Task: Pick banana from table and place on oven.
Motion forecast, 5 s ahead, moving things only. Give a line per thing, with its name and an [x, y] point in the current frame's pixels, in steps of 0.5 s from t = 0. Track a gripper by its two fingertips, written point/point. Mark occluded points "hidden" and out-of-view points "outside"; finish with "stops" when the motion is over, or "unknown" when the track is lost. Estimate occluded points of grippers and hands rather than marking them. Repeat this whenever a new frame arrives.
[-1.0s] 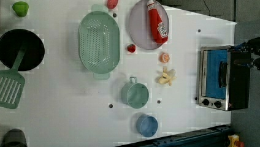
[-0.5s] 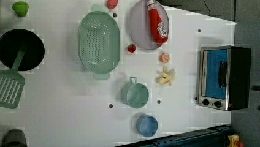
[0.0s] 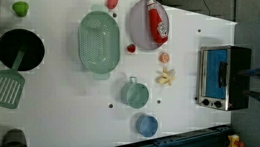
peeled toy banana: [167, 77] [167, 77] [167, 77] [168, 75] [170, 74] [204, 67] [236, 63] [259, 66] [257, 78] [251, 82] [246, 81]
black robot gripper: [236, 73]/[243, 92] [181, 73]/[190, 88] [165, 77]/[175, 90] [164, 76]/[172, 85] [165, 76]/[169, 80] [198, 70]/[204, 76] [223, 65]/[230, 73] outside [254, 78]/[257, 84] [247, 82]/[253, 87] [248, 72]/[254, 83]

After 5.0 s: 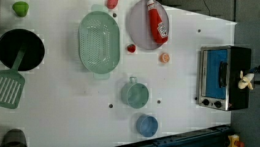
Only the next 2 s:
black robot gripper: [248, 71]/[254, 83] [244, 61]/[252, 73] [237, 54]/[246, 70] [232, 59]/[241, 78] outside

